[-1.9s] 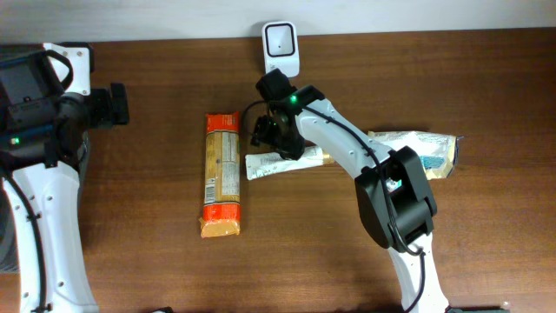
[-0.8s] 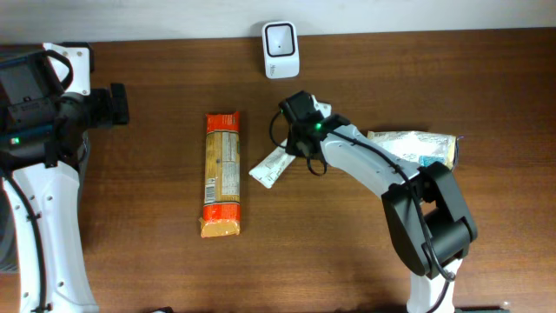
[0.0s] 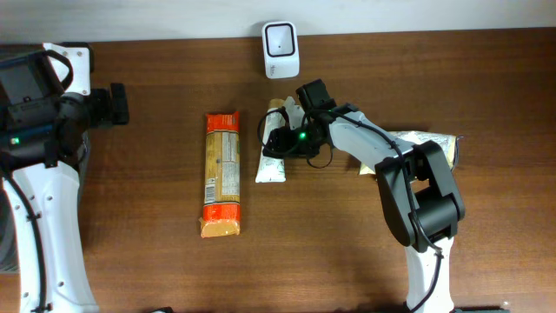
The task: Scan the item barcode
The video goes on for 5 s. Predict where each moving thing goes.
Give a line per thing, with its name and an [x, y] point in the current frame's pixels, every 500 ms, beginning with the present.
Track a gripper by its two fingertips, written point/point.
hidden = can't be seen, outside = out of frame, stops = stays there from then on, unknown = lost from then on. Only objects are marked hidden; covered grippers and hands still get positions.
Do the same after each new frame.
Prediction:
white tube with gold cap: [273, 142] [273, 142] [297, 124] [295, 103] [300, 94] [295, 57] [302, 50] [308, 67] [337, 106] [372, 149] [375, 150]
white bag with blue label: [410, 155] [410, 155] [410, 155] [410, 155] [410, 155] [410, 155] [410, 155] [410, 155] [418, 152] [428, 150] [435, 147]
small teal tissue pack: hidden hidden [394, 178] [394, 178] [394, 178] hidden hidden [394, 178] [398, 178] [403, 178] [406, 179]
robot's right gripper: [266, 153]/[285, 153] [276, 152]/[276, 152] [298, 130]/[298, 130] [297, 118]/[297, 118] [318, 93]/[318, 93] [301, 48]/[301, 48] [312, 55]/[312, 54] [305, 72]/[305, 72] [345, 136]/[346, 136] [367, 158]/[381, 158] [290, 120]/[322, 117]

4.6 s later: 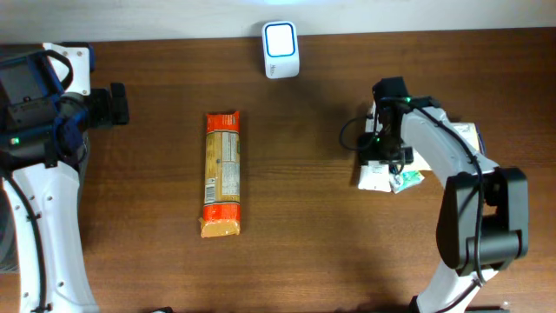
orange spaghetti packet: [222, 174] [222, 174] [222, 174] [229, 178] [257, 183] [271, 182] [276, 176] [261, 175] [248, 178] [275, 154] [256, 164]
robot's right gripper: [364, 161]/[393, 160] [253, 136]/[283, 131] [214, 165]/[243, 159] [238, 167]/[239, 167] [264, 171]/[272, 166] [265, 175]/[283, 159] [266, 185]/[278, 166] [242, 163]/[243, 163] [247, 189]/[256, 184] [271, 160]/[272, 160] [256, 173]/[258, 173]

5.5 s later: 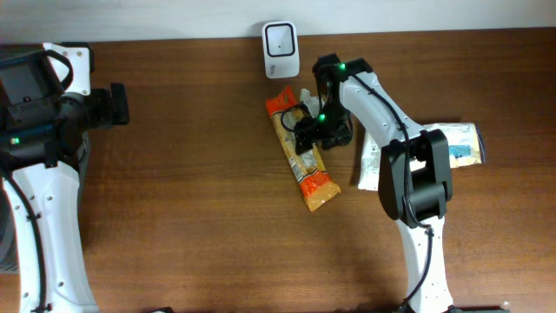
orange spaghetti packet: [302, 149] [306, 149] [292, 119] [278, 55] [262, 41] [261, 41] [313, 69] [407, 150] stops
robot's right gripper: [296, 150]/[319, 144] [301, 144]/[308, 142] [292, 114]/[292, 113] [278, 56]/[279, 55] [255, 33]/[255, 32] [256, 36]/[256, 35] [336, 92]/[337, 91] [392, 132]/[432, 139] [340, 128]/[389, 118] [391, 143]/[440, 137] [382, 191]/[425, 186]

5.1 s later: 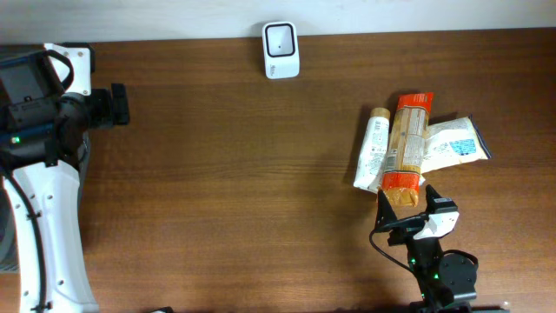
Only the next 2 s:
robot's left gripper: [66, 93]/[121, 92] [68, 95]/[122, 94] [120, 151]/[175, 159] [144, 195]/[193, 201] [143, 195]/[192, 201]

